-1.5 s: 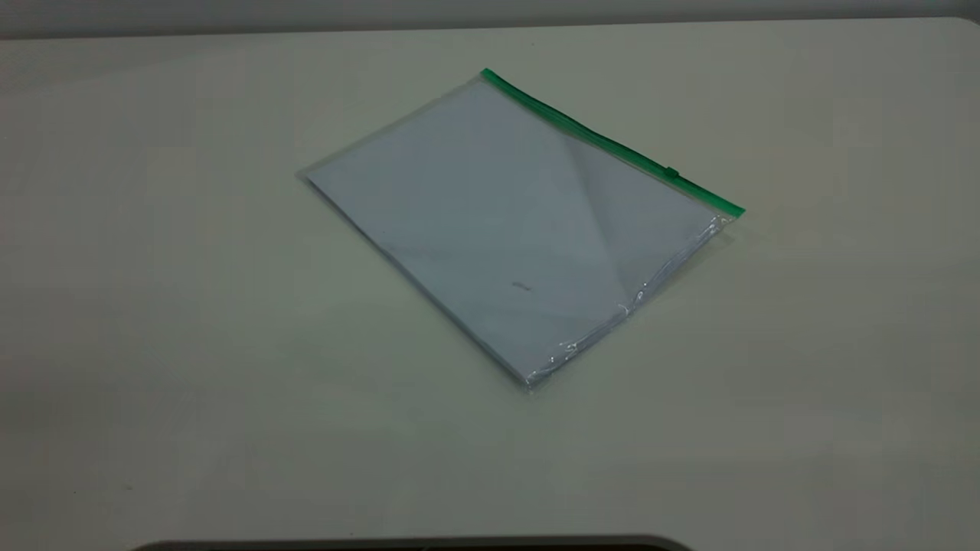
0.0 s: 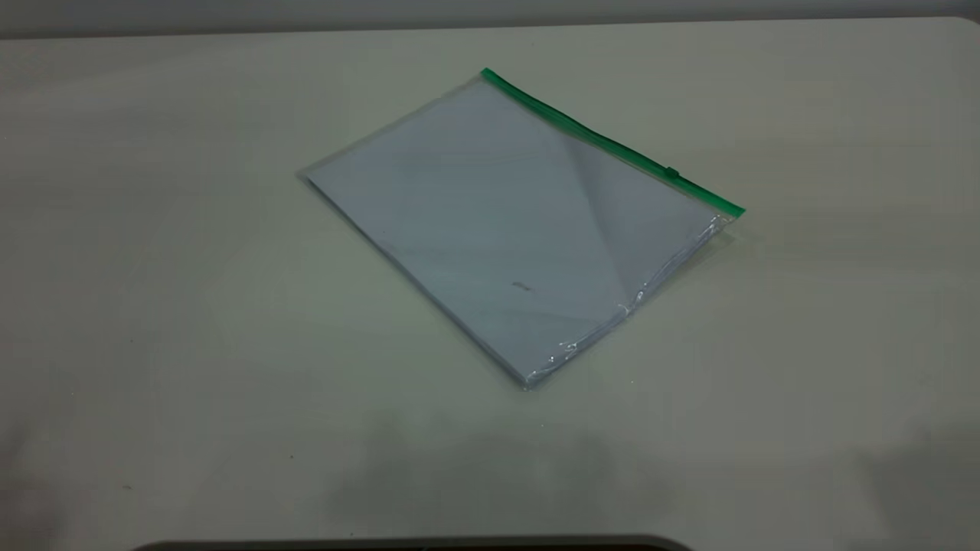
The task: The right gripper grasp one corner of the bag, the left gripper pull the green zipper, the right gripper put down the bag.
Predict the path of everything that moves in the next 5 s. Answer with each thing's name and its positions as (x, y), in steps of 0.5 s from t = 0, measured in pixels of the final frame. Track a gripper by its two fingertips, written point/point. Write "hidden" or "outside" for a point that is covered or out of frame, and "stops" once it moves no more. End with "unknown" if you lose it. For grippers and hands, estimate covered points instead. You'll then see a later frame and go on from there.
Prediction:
clear plastic bag with green zip strip: (518, 219) (518, 219) (518, 219) (518, 219) (547, 211) (578, 203) (553, 200) (477, 247) (490, 256) stops
green zipper slider: (671, 173) (671, 173) (671, 173) (671, 173) (693, 143) (715, 112) (673, 71) (556, 79) (515, 65) (501, 66) (501, 66)
robot's left gripper: outside outside outside outside outside outside outside outside outside/(278, 0) (441, 2)/(460, 14) (502, 56)/(519, 66)
robot's right gripper: outside (818, 72)/(870, 84) (757, 124)/(794, 141) (747, 200)/(776, 216) (657, 211)/(685, 226) (665, 222)/(666, 223) (698, 44)/(700, 45) (655, 122)/(657, 122) (565, 100)/(567, 101) stops

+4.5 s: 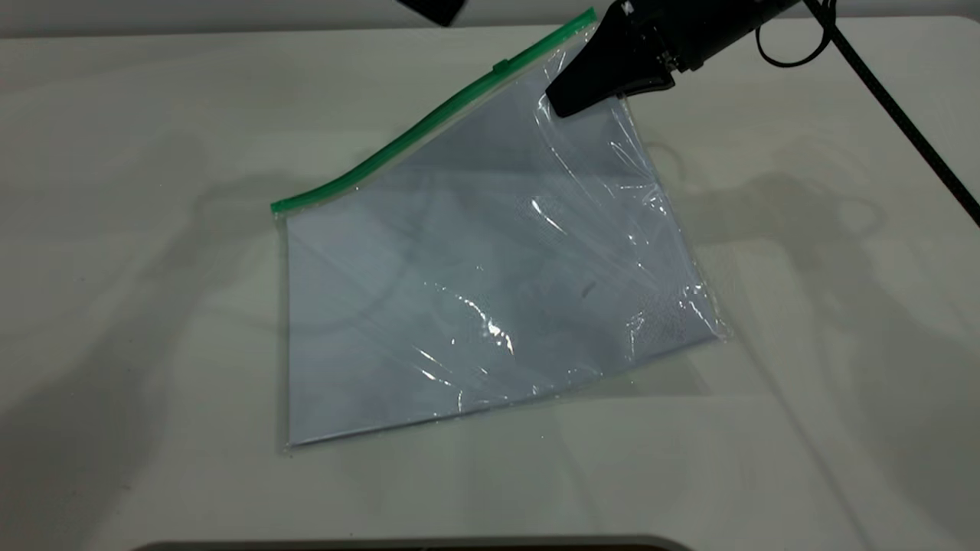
clear plastic bag with green zip strip: (485, 257) (484, 257) (484, 257) (496, 252) (507, 246) (540, 220) (543, 194) (536, 186) (534, 185) (531, 182) (541, 185)
green zipper slider: (501, 66) (501, 66) (504, 64) (509, 64) (515, 63) (513, 64) (462, 67) (410, 91) (369, 121) (323, 145) (323, 161)
robot's left gripper: (436, 1)/(456, 13) (501, 57)/(518, 67) (512, 57)/(524, 63) (517, 66)/(523, 69) (522, 62)/(525, 63) (524, 57)/(526, 59) (472, 64)/(475, 66) (411, 85)/(413, 87) (375, 120)/(376, 123) (326, 146)/(328, 149) (294, 151)/(297, 155)
robot's right gripper: (561, 100)/(563, 101) (558, 100)/(559, 101) (558, 99)/(559, 100) (558, 98)/(559, 99) (577, 87)/(578, 88) (617, 53)/(618, 54) (627, 17)/(628, 18) (625, 5)/(625, 6) stops

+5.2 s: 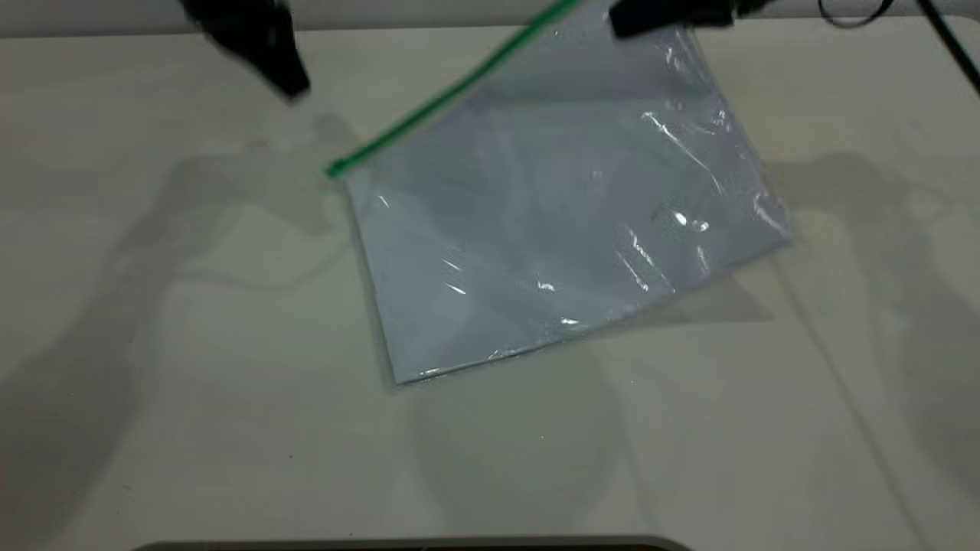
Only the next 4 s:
clear plastic bag with green zip strip: (550, 188) (536, 226) (534, 243) stops
robot's left gripper: (293, 83)/(300, 90) outside outside outside outside outside outside outside outside
robot's right gripper: (621, 24)/(622, 25) (620, 95)/(636, 96) outside outside outside outside outside outside outside

